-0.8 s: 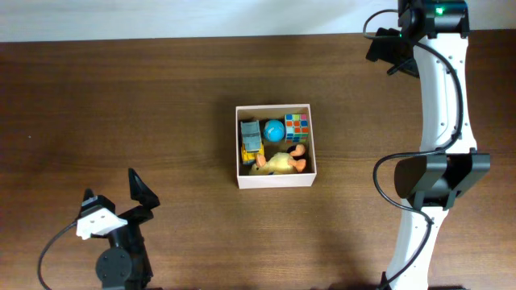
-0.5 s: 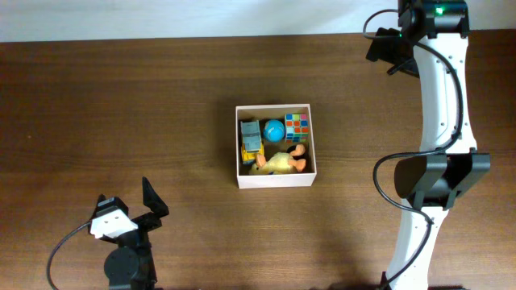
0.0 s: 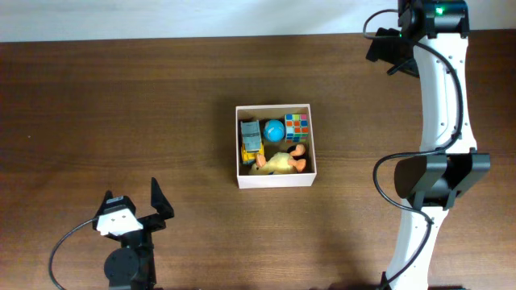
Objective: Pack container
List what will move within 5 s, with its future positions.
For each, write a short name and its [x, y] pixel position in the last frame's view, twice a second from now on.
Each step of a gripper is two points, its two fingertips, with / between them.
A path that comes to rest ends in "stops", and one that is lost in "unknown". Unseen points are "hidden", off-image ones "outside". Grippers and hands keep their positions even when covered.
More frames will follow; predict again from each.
robot's left gripper: [112, 191]/[153, 179] [122, 187]/[163, 180] stops
robot's right gripper: [378, 57]/[417, 72] [378, 57]/[417, 72] [378, 57]/[417, 72] [378, 59]/[417, 73] [376, 50]/[419, 64] [407, 72]/[457, 88] [386, 147]/[430, 154] [368, 174]/[409, 175] [359, 181]/[399, 179] stops

